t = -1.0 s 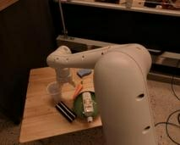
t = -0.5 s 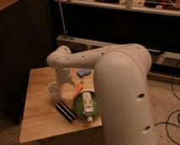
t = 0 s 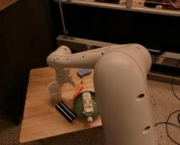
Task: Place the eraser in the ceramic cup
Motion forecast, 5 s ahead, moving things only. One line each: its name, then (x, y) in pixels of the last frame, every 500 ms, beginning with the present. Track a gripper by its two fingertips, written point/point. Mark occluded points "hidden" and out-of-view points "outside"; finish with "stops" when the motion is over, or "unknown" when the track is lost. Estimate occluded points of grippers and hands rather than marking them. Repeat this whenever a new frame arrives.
robot's right gripper: (59, 89)/(74, 85) (59, 89)/(74, 85) (59, 89)/(74, 85) (60, 91)/(73, 84) (62, 96)/(74, 86) (59, 104)/(71, 93) (59, 103)/(70, 92) (57, 106)/(68, 95) (57, 110)/(67, 98) (55, 112)/(66, 101) (55, 113)/(65, 102)

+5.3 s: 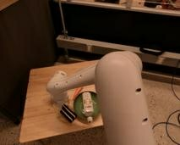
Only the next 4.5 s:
black striped eraser: (66, 112) (66, 112) (67, 111) (68, 110) (68, 106) (63, 97) (55, 87) (50, 83) (49, 81) (48, 80)
robot's right gripper: (56, 113)/(66, 102) (57, 111)/(67, 100) (57, 111)/(67, 101) (61, 108)/(64, 105) (64, 100)/(65, 99) (62, 87)/(62, 87) (51, 80)/(52, 79) (47, 75)/(48, 75) (45, 74)/(46, 73) (41, 78)/(46, 70)

